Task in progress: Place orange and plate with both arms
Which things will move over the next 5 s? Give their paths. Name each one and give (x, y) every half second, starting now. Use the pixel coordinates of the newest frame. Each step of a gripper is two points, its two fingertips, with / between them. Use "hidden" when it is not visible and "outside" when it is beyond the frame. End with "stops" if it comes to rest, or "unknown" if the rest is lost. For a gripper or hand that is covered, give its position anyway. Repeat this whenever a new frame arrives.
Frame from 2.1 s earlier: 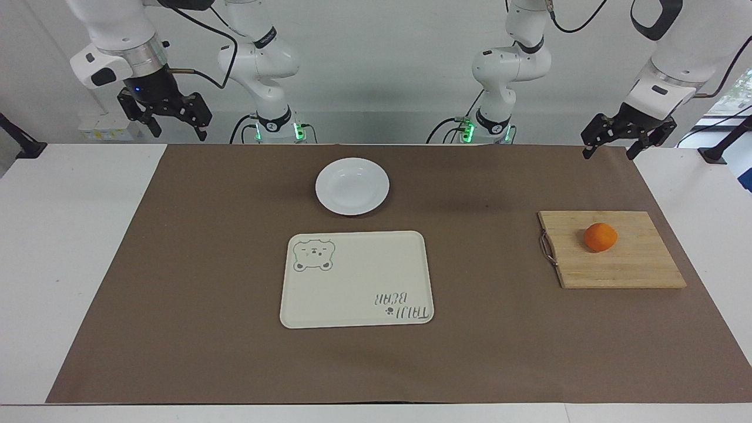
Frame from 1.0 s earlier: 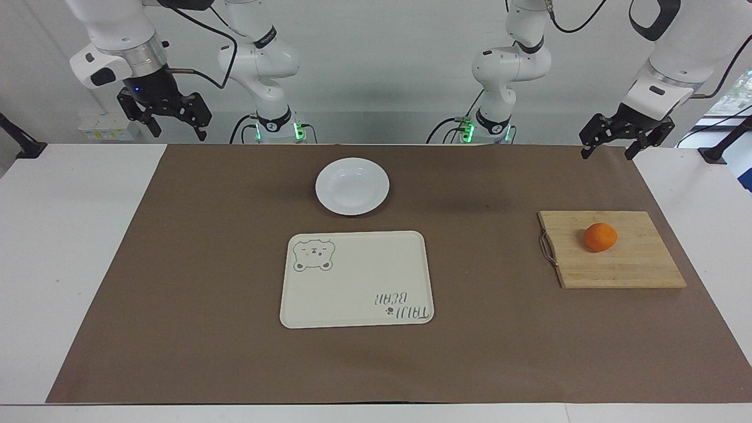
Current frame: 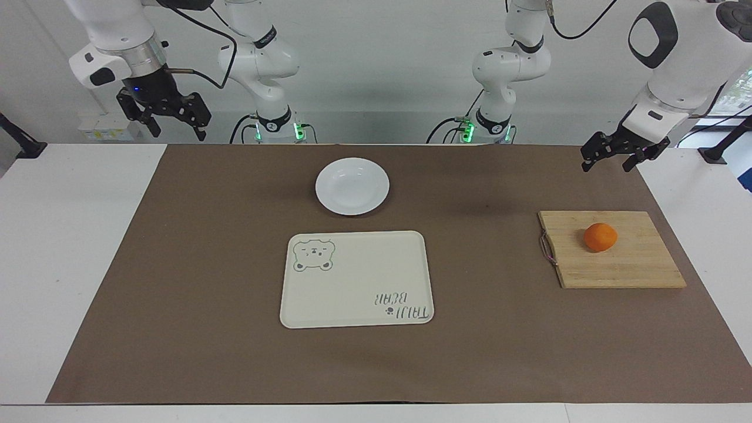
orange: (600, 237) (600, 237) (600, 237) (600, 237) (600, 237) (600, 237) (600, 237) (604, 236) (612, 230) (625, 221) (619, 201)
robot's left gripper: (587, 169)/(625, 168) (600, 188)/(636, 185) (615, 209)/(648, 204) (604, 227)/(635, 222) (597, 236)/(627, 231) (594, 243)/(622, 238) (586, 242)/(613, 237) (585, 241)/(607, 237) (594, 235)/(617, 231) (604, 223)/(630, 222) (596, 201)/(626, 202)

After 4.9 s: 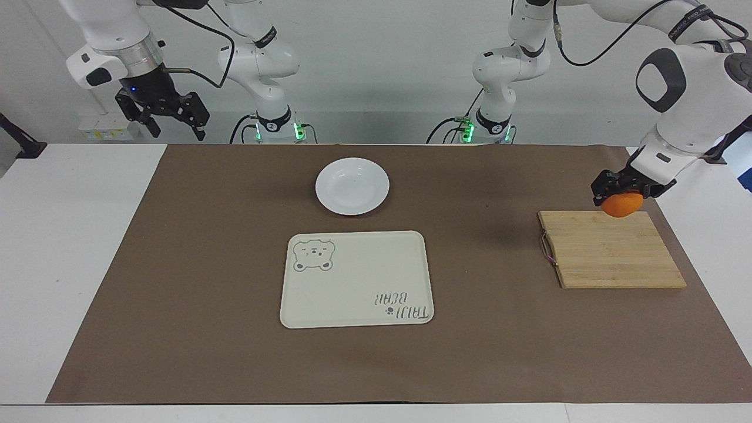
orange: (622, 202) (600, 188) (566, 173) (514, 162) (454, 159) (399, 169) (369, 181) (360, 185) (354, 184) (353, 187) (350, 190)
robot's left gripper: (598, 203)/(627, 203) (579, 191)/(609, 191) (547, 173)/(578, 175) (495, 160)/(525, 166) (440, 158)/(467, 167) (384, 167)/(408, 176) (358, 184)/(380, 193) (347, 183)/(367, 192) (342, 182)/(362, 191) (344, 181)/(370, 192) (363, 181)/(394, 190)
robot's right gripper: (159, 134)/(201, 137) (159, 134)/(201, 137) (159, 134)/(201, 137) (159, 134)/(201, 137) (159, 134)/(201, 137) (159, 134)/(201, 137) (159, 133)/(201, 137) (159, 133)/(201, 137) (159, 133)/(201, 137) (159, 133)/(201, 137) (180, 136)/(217, 135)

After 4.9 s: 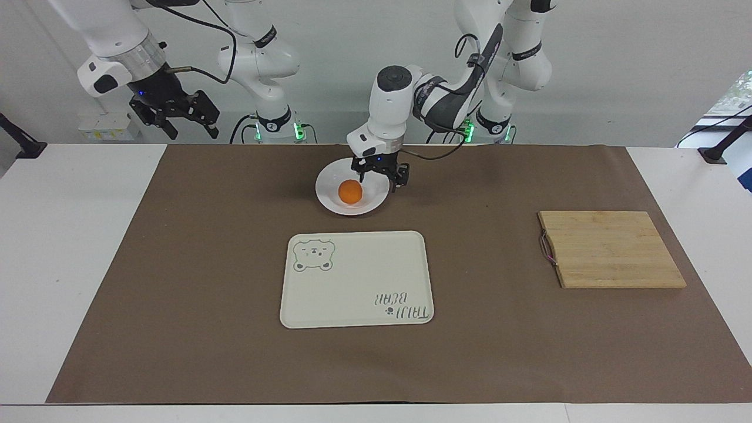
orange: (350, 192) (346, 182) (339, 179) (341, 179) (341, 179) (340, 180) (340, 180) (340, 180) (346, 178) stops
robot's left gripper: (362, 181)/(392, 190) (411, 186)/(446, 190) (460, 193)/(496, 195) (511, 198)/(548, 202) (528, 199)/(565, 201) (564, 186)/(603, 187) (583, 162)/(622, 161) (584, 155)/(624, 156) stops
robot's right gripper: (175, 135)/(214, 135) (222, 162)/(251, 153) (250, 177)/(273, 164) (276, 177)/(293, 163) (292, 176)/(306, 162) (307, 179)/(320, 165) (315, 184)/(327, 172) (320, 182)/(327, 175) stops

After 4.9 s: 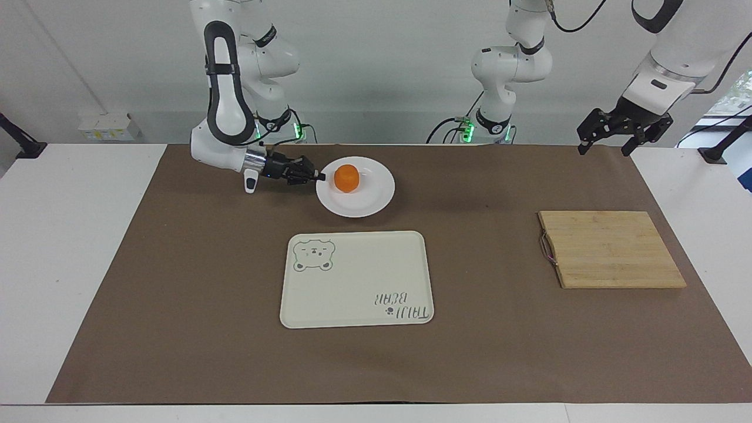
orange: (347, 179) (346, 195) (346, 237) (350, 258) (358, 261) (356, 257) stops
white plate: (355, 187) (355, 205) (355, 248) (361, 270) stops
robot's right gripper: (324, 181)/(324, 180) (320, 196)/(321, 196) (319, 232)/(319, 232) (335, 257)/(335, 256) (335, 255)/(335, 255) (330, 253)/(331, 252) (319, 253)/(330, 248) (283, 242)/(305, 235) (234, 222)/(264, 219) (186, 203)/(220, 203) (156, 164)/(194, 166)

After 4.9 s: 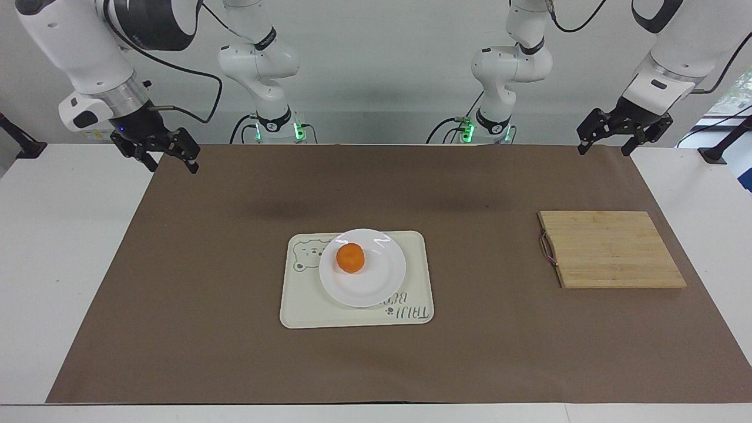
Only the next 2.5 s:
robot's right gripper: (156, 168)/(195, 170) (141, 139)/(183, 143) (141, 140)/(184, 143) (153, 139)/(196, 141) stops

